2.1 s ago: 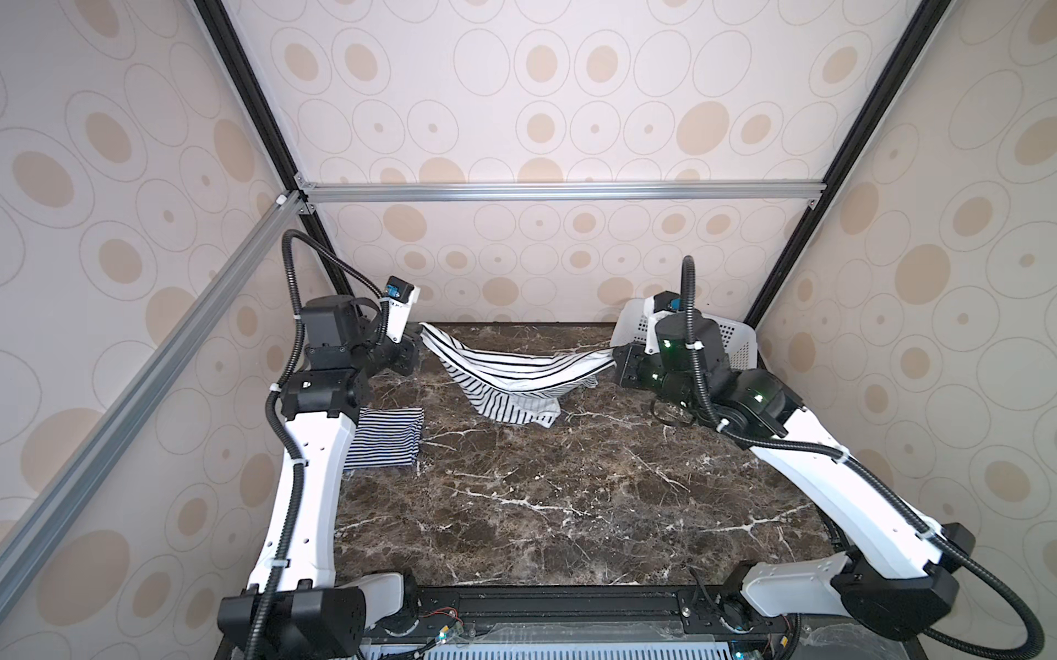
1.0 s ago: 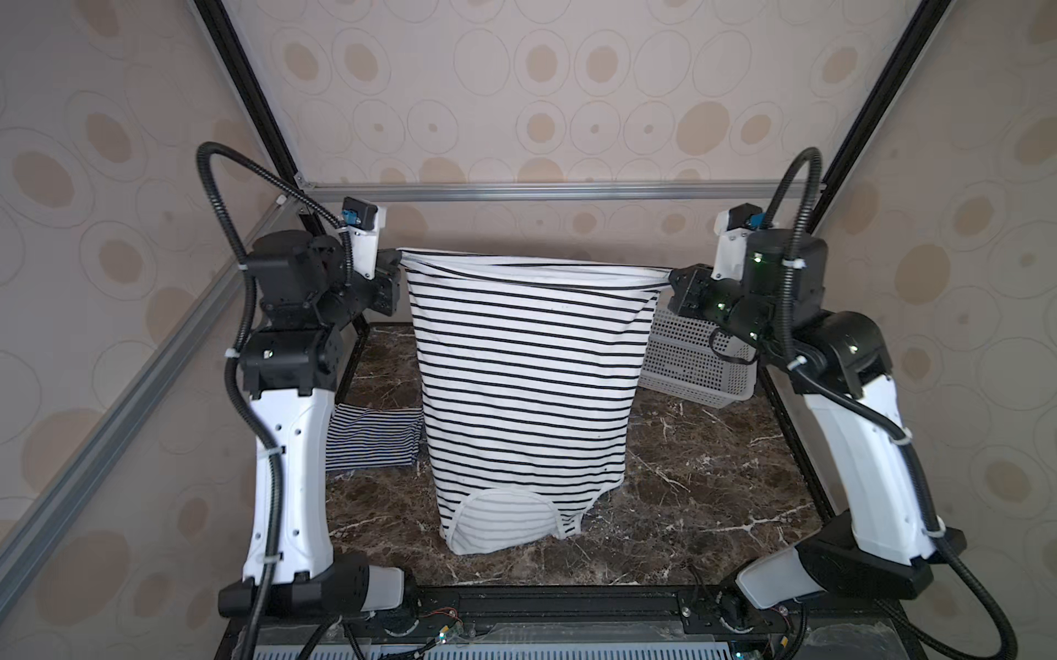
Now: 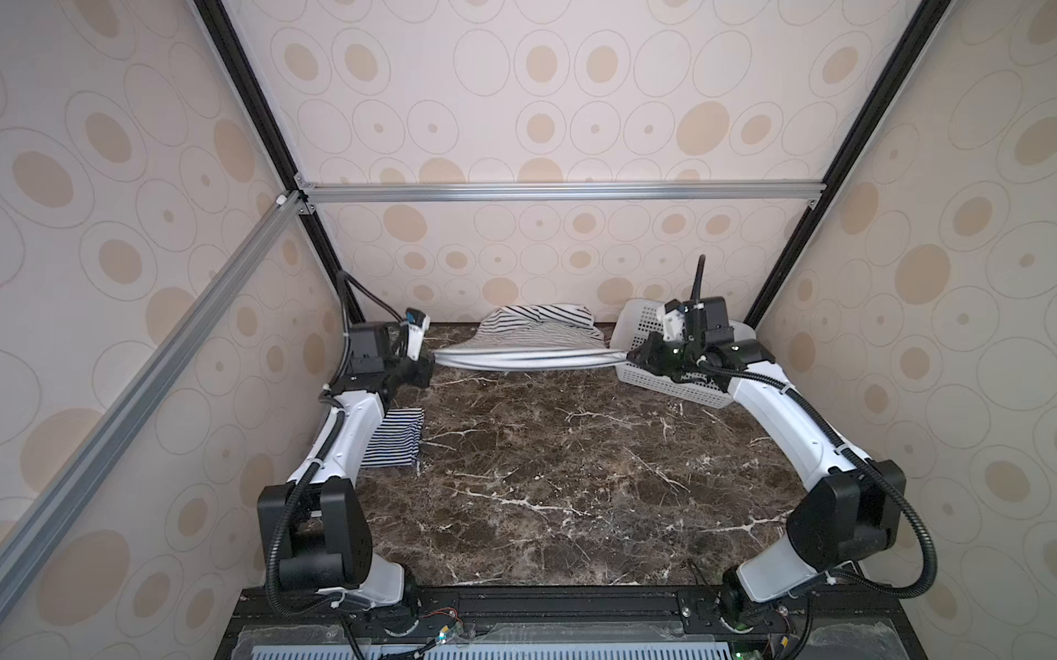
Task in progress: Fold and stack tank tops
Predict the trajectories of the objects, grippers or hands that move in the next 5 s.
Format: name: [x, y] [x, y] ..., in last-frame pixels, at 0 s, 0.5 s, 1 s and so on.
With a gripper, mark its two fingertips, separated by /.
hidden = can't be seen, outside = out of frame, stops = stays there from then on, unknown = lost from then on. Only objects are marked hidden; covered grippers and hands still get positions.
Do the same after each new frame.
white tank top with black stripes: [533, 340] [535, 374] [536, 408] [537, 434] [539, 439] [542, 442] [545, 441] stops
white plastic basket: [684, 351] [684, 351] [684, 351] [684, 351] [684, 351] [684, 351] [684, 351] [686, 351] [690, 350] [715, 348] [733, 348]
left gripper: [434, 355]/[434, 360] [435, 411]/[436, 415] [436, 466]/[438, 470] [434, 507]/[438, 510] [426, 489]/[435, 494] [431, 475]/[443, 481] [457, 467]/[467, 472] [469, 458]/[479, 463] [472, 449]/[482, 454] [473, 444]/[483, 450] [479, 427]/[490, 434]
right gripper: [626, 353]/[626, 358] [630, 408]/[629, 412] [634, 462]/[632, 466] [636, 502]/[634, 505] [641, 499]/[638, 507] [638, 493]/[634, 504] [621, 484]/[618, 494] [605, 442]/[602, 452] [589, 379]/[588, 389] [612, 365]/[610, 375] [629, 377]/[627, 388]

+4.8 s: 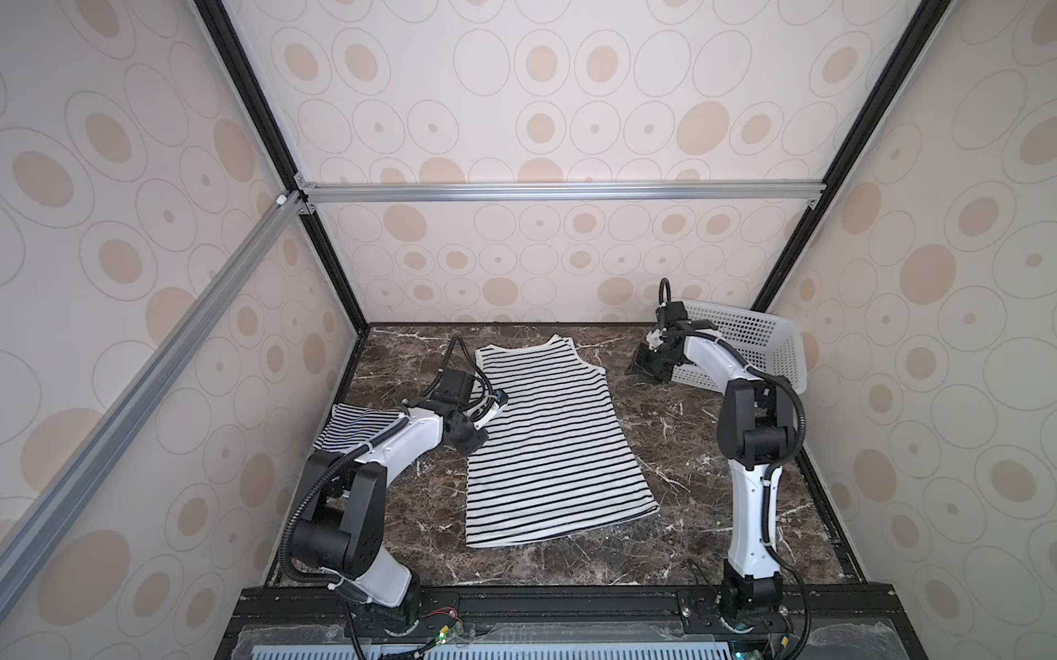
left gripper: [474, 442]/[484, 449] [487, 404]/[499, 411] [492, 398]/[504, 404] [486, 411]/[497, 417] [481, 429]/[492, 436] [481, 409]/[492, 416] [485, 404]/[497, 411] [490, 399]/[501, 405] [486, 414]/[497, 420] [480, 434]/[491, 441] [484, 441]/[496, 447]
right gripper: [631, 365]/[629, 375] [626, 396]/[624, 408] [598, 474]/[596, 485] [598, 485]/[596, 497] [636, 454]/[633, 464] [603, 444]/[601, 455] [591, 457]/[589, 469] [579, 471]/[577, 482] [590, 456]/[596, 469] [608, 434]/[622, 450] [611, 427]/[632, 444]

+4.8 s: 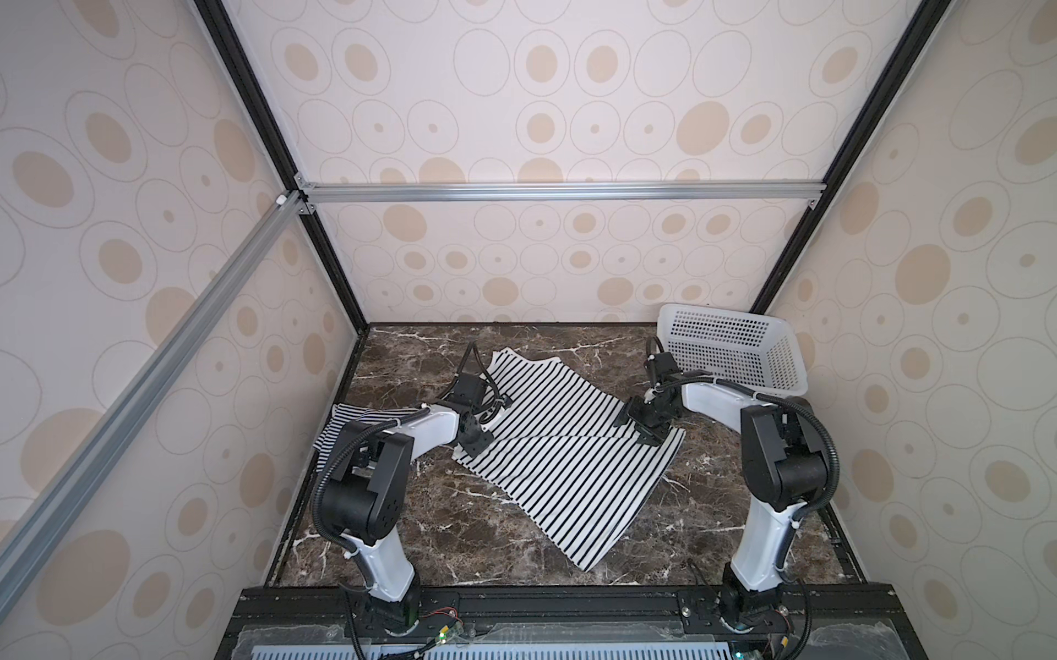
left gripper: [479, 442]/[491, 449] [490, 439]/[501, 446] [503, 422]/[514, 429] [499, 409]/[510, 416] [493, 414]/[505, 421] [486, 430]/[498, 436] [475, 454]/[486, 460] [469, 458]/[481, 465] [475, 441]/[487, 447] stops
right gripper: [616, 422]/[636, 441] [606, 433]/[628, 448] [594, 458]/[616, 470] [590, 483]/[611, 493] [594, 484]/[615, 494] [607, 480]/[628, 492] [606, 456]/[628, 467] [600, 441]/[621, 453] [600, 423]/[621, 434] [604, 426]/[626, 436] [630, 435]/[652, 448]

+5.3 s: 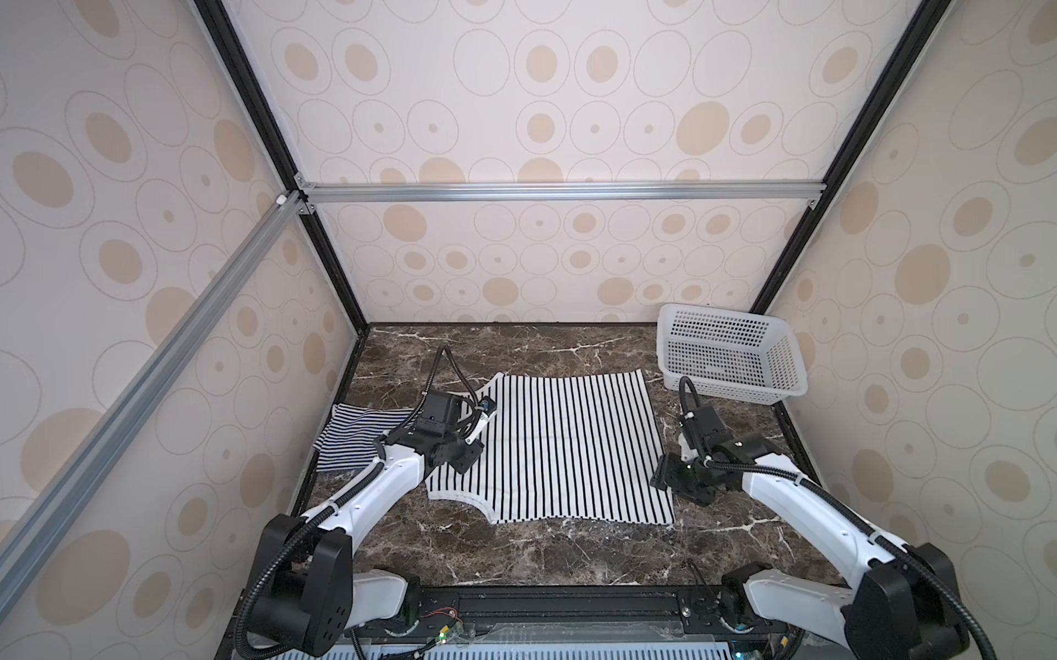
left gripper: [466, 457]/[477, 464] [469, 472]/[481, 479] [471, 477]/[482, 483] [476, 483]/[486, 489] [481, 490]/[489, 495] [493, 511]/[496, 512] [498, 525]/[502, 526] [498, 527]/[501, 529] [498, 521]/[502, 523] [505, 495]/[509, 496] [510, 471]/[513, 473]
right gripper: [652, 482]/[671, 493] [667, 513]/[679, 525] [664, 515]/[674, 526] [663, 516]/[671, 525] [662, 516]/[667, 523] [655, 506]/[658, 509] [644, 487]/[647, 490] [642, 479]/[646, 482] [647, 473]/[650, 476] [652, 459]/[655, 462] [653, 443]/[657, 446]

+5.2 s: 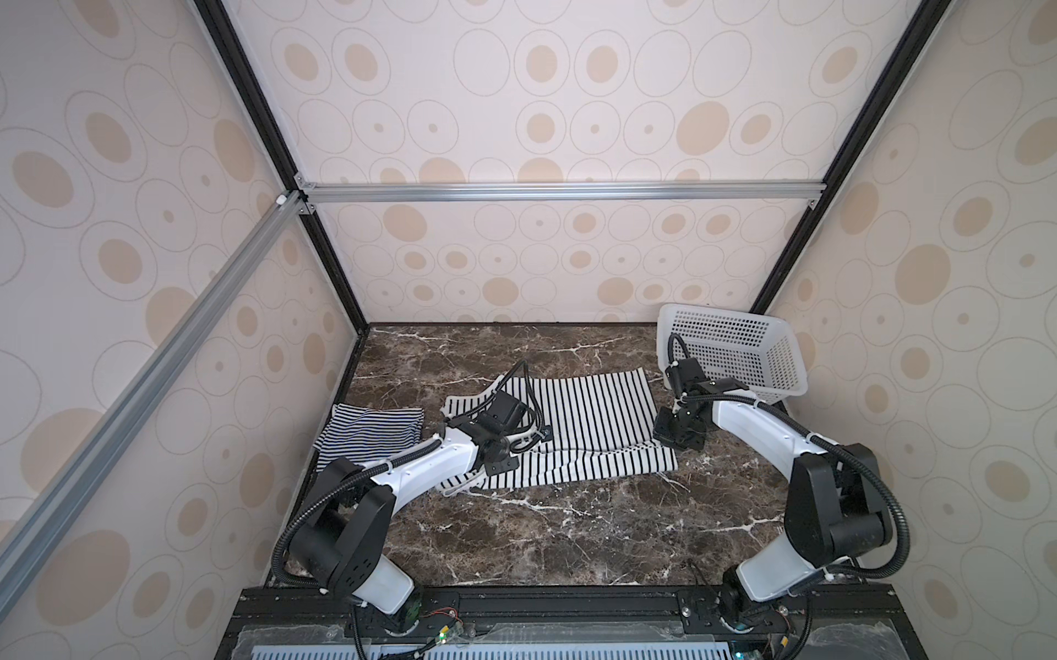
left gripper: [509, 465]/[512, 467] [513, 457]/[516, 459] [497, 457]/[506, 462] [464, 469]/[475, 476] [450, 477]/[461, 484] [452, 482]/[462, 489] [452, 479]/[461, 485] [451, 476]/[459, 481] stops
right gripper: [652, 437]/[656, 441] [652, 434]/[656, 438] [648, 436]/[657, 445] [642, 448]/[652, 459] stops

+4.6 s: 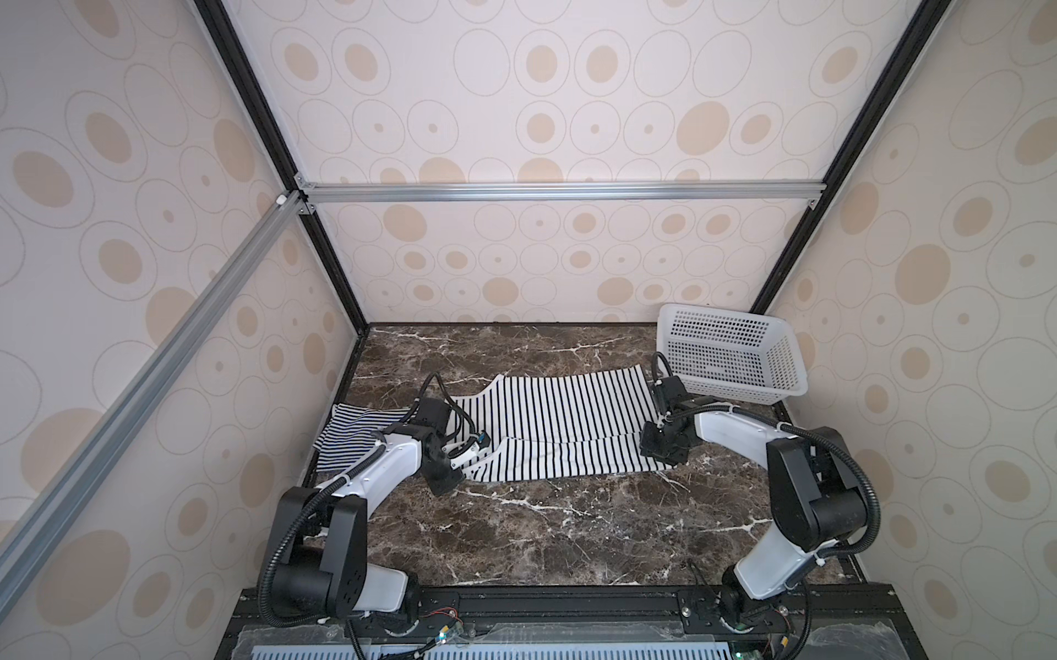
white tank top with black stripes: [558, 427] [558, 427] [558, 427] [557, 427] [557, 427] [556, 428] [555, 429] [544, 438] [538, 444] stops
left gripper: [451, 485]/[454, 487] [448, 477]/[451, 479] [448, 470]/[451, 472] [441, 466]/[448, 471] [449, 460]/[460, 466] [458, 461]/[470, 467] [464, 467]/[476, 474] [458, 482]/[470, 488] [459, 478]/[470, 485] [465, 465]/[477, 472] [464, 465]/[476, 472]
right gripper: [641, 452]/[646, 457] [642, 452]/[647, 457] [642, 452]/[647, 457] [637, 442]/[645, 452] [629, 442]/[639, 453] [624, 450]/[634, 461] [622, 463]/[631, 473] [618, 480]/[629, 491] [608, 467]/[623, 479] [598, 450]/[618, 463] [601, 459]/[623, 473]

